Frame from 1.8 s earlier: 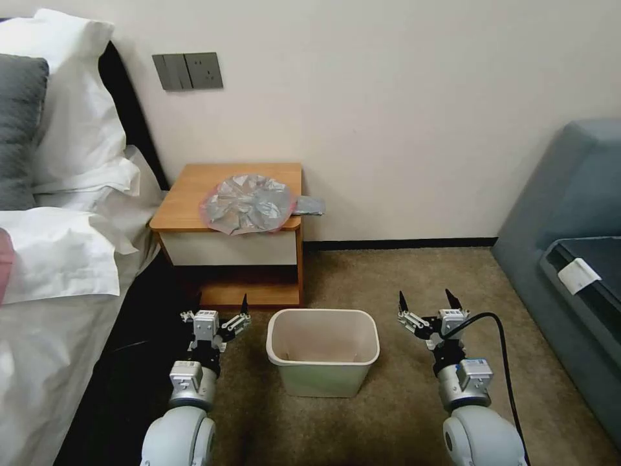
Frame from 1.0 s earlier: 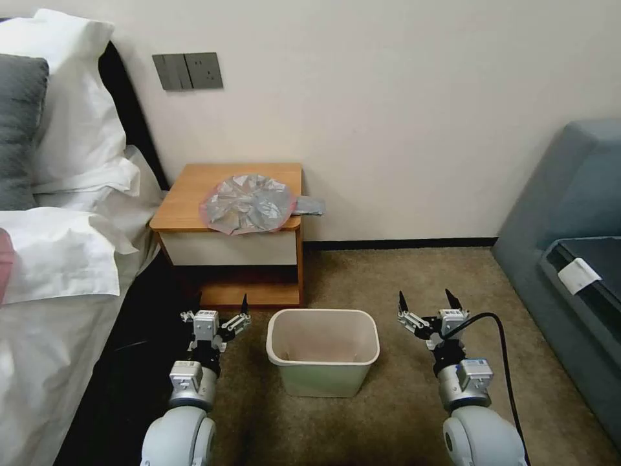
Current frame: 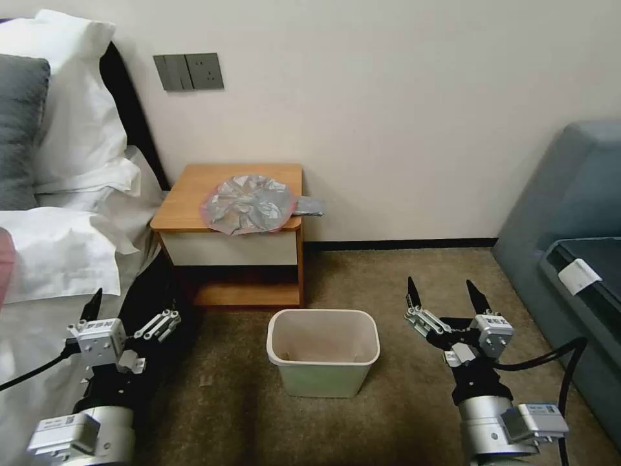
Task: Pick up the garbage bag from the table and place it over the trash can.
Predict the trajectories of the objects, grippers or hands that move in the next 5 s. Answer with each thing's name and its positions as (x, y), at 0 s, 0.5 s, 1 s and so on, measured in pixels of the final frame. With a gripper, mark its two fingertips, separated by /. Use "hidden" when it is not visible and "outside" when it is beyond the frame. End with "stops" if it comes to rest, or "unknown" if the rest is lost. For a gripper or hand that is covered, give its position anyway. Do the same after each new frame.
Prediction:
gray garbage bag with pink edge: (255, 205) (255, 205) (255, 205) (255, 205) (255, 205) (255, 205) (256, 209) (257, 224) (257, 280) (272, 313) (284, 339)
robot's left gripper: (102, 289)/(170, 281) (130, 302)/(192, 301) (131, 305)/(193, 304) (128, 309)/(190, 307) (122, 320)/(185, 316) (121, 320)/(184, 316) (121, 320)/(184, 316) (120, 318)/(184, 313) (121, 310)/(184, 305) (121, 303)/(184, 298) (122, 301)/(185, 296)
robot's right gripper: (467, 284)/(410, 280) (462, 288)/(407, 283) (449, 286)/(401, 279) (373, 235)/(367, 204) (326, 226)/(324, 194) (316, 217)/(312, 193) (313, 212)/(311, 205) (317, 222)/(317, 222) (322, 264)/(322, 264) (343, 317)/(342, 315) (359, 338)/(346, 320)

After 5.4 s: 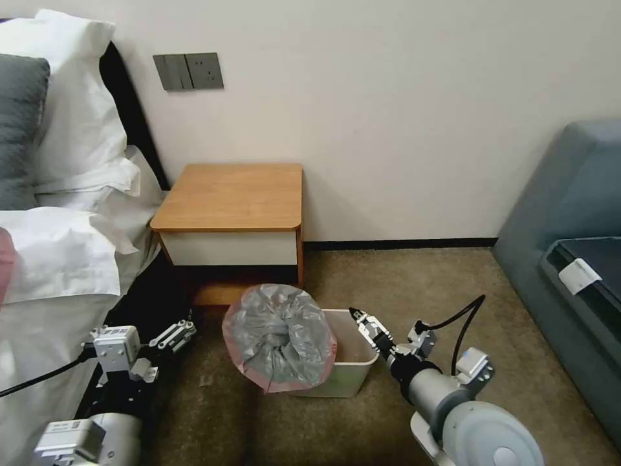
gray garbage bag with pink edge: (280, 338) (285, 337) (283, 337) (282, 337) (281, 336) (282, 336) (286, 338) (285, 338) (287, 338) (289, 337) (293, 338)
robot's left gripper: (125, 297)/(188, 293) (184, 292)/(238, 294) (230, 318)/(266, 318) (231, 330)/(263, 330) (234, 329)/(264, 330) (242, 333)/(269, 333) (255, 333)/(282, 333) (241, 328)/(268, 327) (244, 323)/(270, 322) (255, 324)/(279, 324) (261, 328)/(282, 329)
robot's right gripper: (373, 342)/(351, 311) (387, 328)/(361, 299) (392, 332)/(365, 304) (393, 335)/(365, 306) (392, 338)/(365, 309) (395, 343)/(368, 314) (398, 346)/(370, 316) (394, 346)/(367, 317) stops

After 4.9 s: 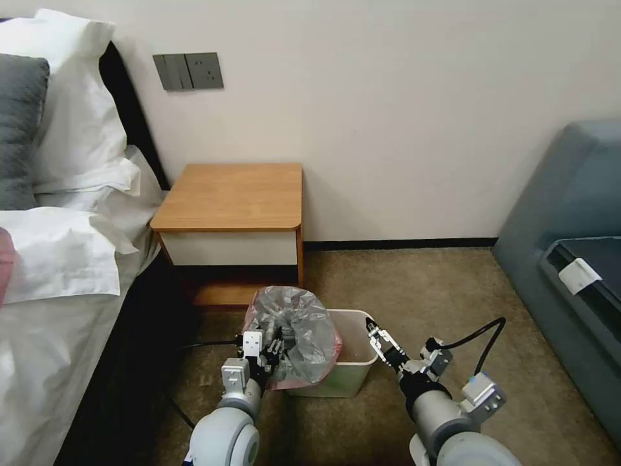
gray garbage bag with pink edge: (292, 338) (296, 341) (291, 343) (284, 342) (280, 337) (278, 333) (279, 329) (290, 312) (291, 310) (290, 310) (285, 309)
pale green trash can: (322, 351) (321, 353) (317, 348) (309, 340) (306, 335) (302, 332) (299, 330) (298, 328) (290, 318) (287, 313) (283, 310)
robot's left gripper: (260, 328)/(281, 328) (267, 332)/(280, 332) (266, 329)/(270, 329) (255, 319)/(258, 318) (251, 312)/(255, 312) (248, 311)/(251, 311) (245, 312)/(249, 312) (242, 313)/(245, 313) (232, 307)/(235, 306) (230, 304)/(233, 303) (228, 302)/(231, 301)
robot's right gripper: (395, 351)/(368, 321) (397, 352)/(370, 322) (396, 340)/(367, 313) (350, 325)/(314, 318) (329, 324)/(301, 319) (312, 318)/(304, 316) (312, 308)/(312, 308) (340, 268)/(339, 268) (358, 273)/(357, 273) (354, 282)/(351, 281) (368, 299)/(346, 289)

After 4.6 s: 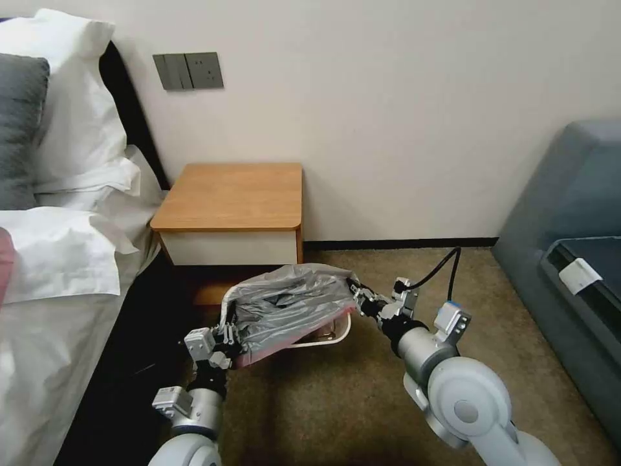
gray garbage bag with pink edge: (289, 310) (284, 308) (279, 307) (275, 306) (273, 305) (270, 303) (272, 305) (274, 309) stops
pale green trash can: (286, 313) (282, 309) (277, 306) (274, 303) (272, 301) (270, 299) (272, 300) (274, 302) (275, 306) (273, 302) (273, 301)
robot's left gripper: (230, 303)/(233, 303) (227, 302)/(230, 301) (220, 298)/(223, 297) (220, 296)/(223, 294) (212, 294)/(216, 293) (213, 295)/(216, 293) stops
robot's right gripper: (356, 285)/(349, 282) (371, 305)/(346, 293) (373, 328)/(340, 315) (370, 336)/(336, 323) (361, 350)/(327, 338) (296, 361)/(275, 336) (267, 348)/(253, 328) (262, 342)/(258, 336) (255, 357)/(254, 356) (257, 360)/(254, 358) (266, 358)/(266, 358)

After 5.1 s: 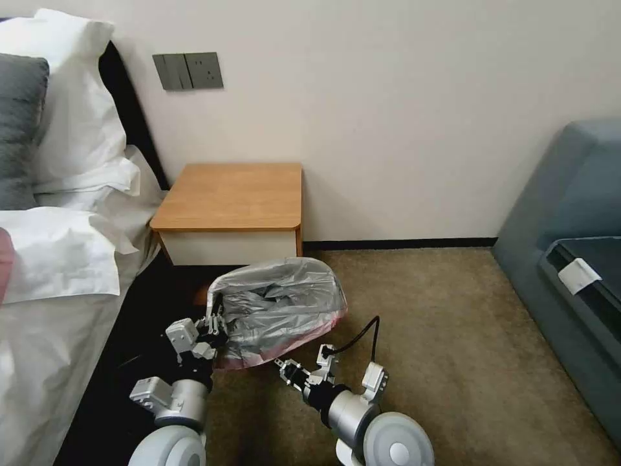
gray garbage bag with pink edge: (275, 310) (258, 304) (248, 301) (255, 303) (260, 305) (263, 305) (266, 305) (268, 303) (267, 305) stops
pale green trash can: (273, 301) (257, 296) (247, 293) (254, 295) (259, 296) (262, 297) (264, 297) (266, 299) (265, 301) stops
robot's left gripper: (217, 295)/(220, 294) (204, 294)/(207, 292) (190, 294)/(193, 293) (197, 298)/(200, 297) (204, 298)/(207, 296) (206, 299)/(209, 297) (209, 299)/(212, 297) (209, 296)/(212, 295) (211, 296)/(213, 294) (207, 296)/(209, 294) (205, 294)/(208, 292)
robot's right gripper: (268, 358)/(268, 357) (303, 363)/(294, 360) (359, 319)/(340, 301) (333, 292)/(323, 266) (325, 285)/(319, 269) (325, 277)/(324, 275) (329, 277)/(329, 276) (330, 281)/(330, 281) (329, 288)/(329, 287) (331, 293)/(331, 293) (330, 297)/(330, 297)

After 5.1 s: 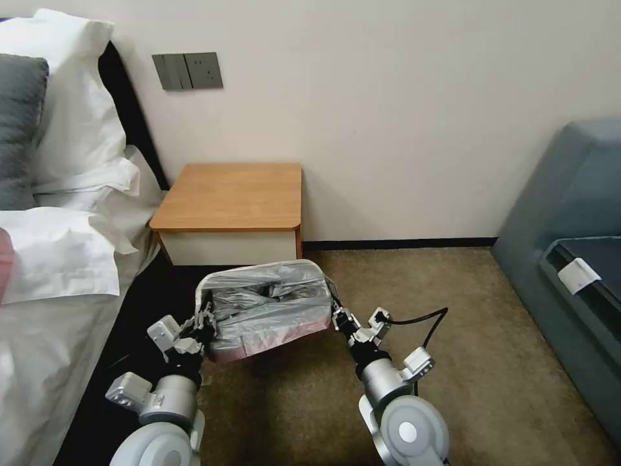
gray garbage bag with pink edge: (265, 308) (263, 302) (263, 297) (261, 299) (262, 301) (263, 302) (263, 306) (263, 307) (261, 295) (265, 307) (268, 316)
pale green trash can: (263, 304) (262, 297) (258, 293) (257, 294) (258, 296) (260, 298) (261, 302) (262, 304) (258, 292) (264, 305) (268, 315)
robot's right gripper: (329, 296)/(328, 296) (335, 303)/(327, 292) (333, 312)/(335, 279) (333, 307)/(332, 280) (331, 297)/(331, 286) (332, 293)/(332, 293) (333, 309)/(333, 309) (331, 308)/(331, 308) (341, 319)/(336, 316) (385, 280)/(360, 278) (288, 285)/(274, 315)

